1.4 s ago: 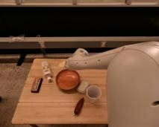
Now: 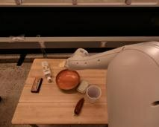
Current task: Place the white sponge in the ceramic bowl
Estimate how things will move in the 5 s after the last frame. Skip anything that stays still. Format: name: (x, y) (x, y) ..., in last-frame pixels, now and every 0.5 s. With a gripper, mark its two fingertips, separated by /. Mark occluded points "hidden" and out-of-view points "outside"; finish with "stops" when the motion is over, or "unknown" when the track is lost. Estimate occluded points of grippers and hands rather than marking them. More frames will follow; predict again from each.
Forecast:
robot's right gripper: (74, 70)/(58, 68) (74, 70)/(58, 68) (75, 70)/(59, 68) (82, 74)/(66, 72) (90, 80)/(75, 77) (92, 83)/(77, 81) (91, 84)/(76, 86) (88, 86)/(73, 89) (87, 87)/(73, 92) (85, 88)/(71, 94) (87, 86)/(72, 92)

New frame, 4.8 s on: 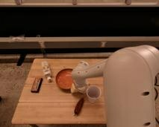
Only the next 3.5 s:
white sponge: (83, 87) (83, 87) (83, 87) (84, 86) (82, 82) (74, 75) (65, 70) (64, 70)
robot's right gripper: (86, 87)/(72, 93) (88, 85)/(73, 90) (90, 86)/(75, 89) (87, 87)/(81, 87) (84, 81)/(83, 81) (74, 74)/(72, 74) (69, 68)/(58, 71) (72, 68)/(57, 72)

